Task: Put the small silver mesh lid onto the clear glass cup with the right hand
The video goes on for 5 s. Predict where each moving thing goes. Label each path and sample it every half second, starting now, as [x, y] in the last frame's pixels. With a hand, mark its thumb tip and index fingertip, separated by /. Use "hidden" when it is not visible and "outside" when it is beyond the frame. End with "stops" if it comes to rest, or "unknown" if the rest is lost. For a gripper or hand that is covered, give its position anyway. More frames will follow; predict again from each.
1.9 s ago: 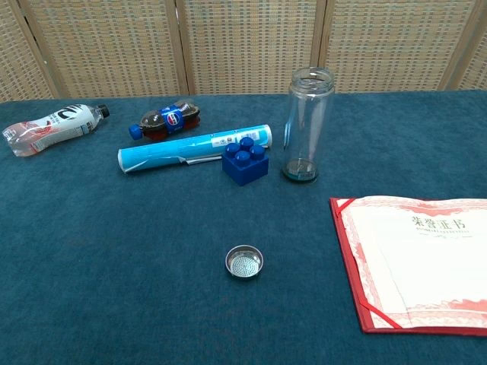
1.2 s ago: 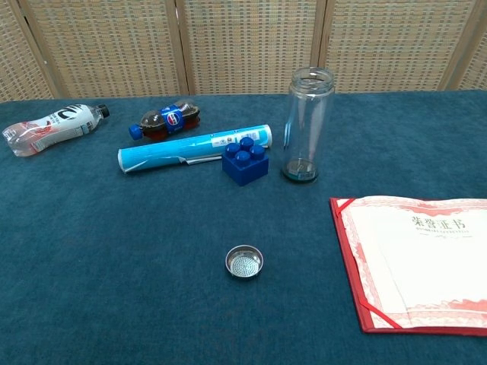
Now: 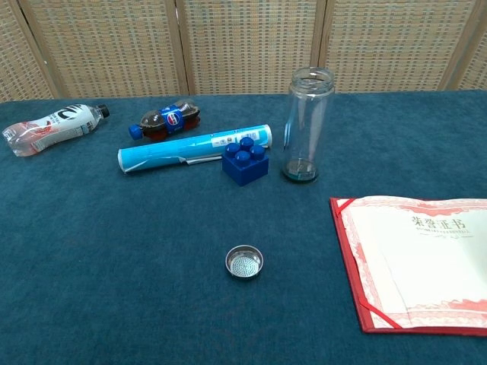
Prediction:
right robot hand: outside [401, 204]/[380, 181] [314, 226]/[300, 213] [284, 236]/[272, 225] [265, 245]/[253, 234] [252, 258]/[240, 241] [250, 265]/[237, 242] [247, 265]/[236, 245] [245, 265]/[236, 248] [242, 265]/[237, 249] [243, 262]/[243, 251]

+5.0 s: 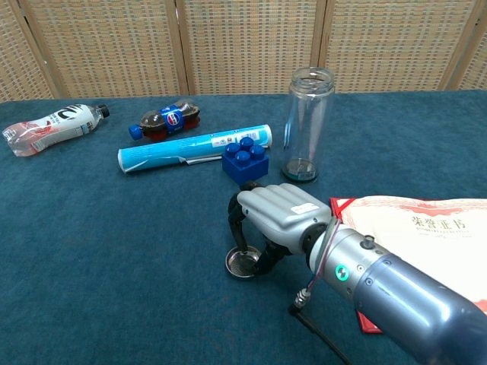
small silver mesh lid: [244, 262] [245, 262] [249, 259] [271, 238] [307, 188] [325, 123] [323, 79] [313, 60] [304, 60] [311, 64] [313, 73]
right robot hand: [243, 262]/[243, 251] [240, 260]/[245, 251] [245, 252]/[250, 246] [269, 230]/[272, 224] [305, 178]/[309, 171] [322, 111]/[328, 104] [319, 65]/[326, 57] [309, 46]/[316, 38] [301, 47]/[307, 40] [308, 51]/[313, 44] [310, 62]/[316, 55]

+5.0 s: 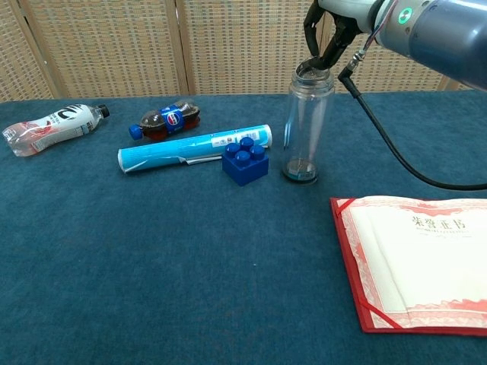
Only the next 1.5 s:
right robot hand: [310, 62]/[316, 55] [317, 74]/[309, 50] [330, 57]/[316, 23] [435, 76]/[428, 3]

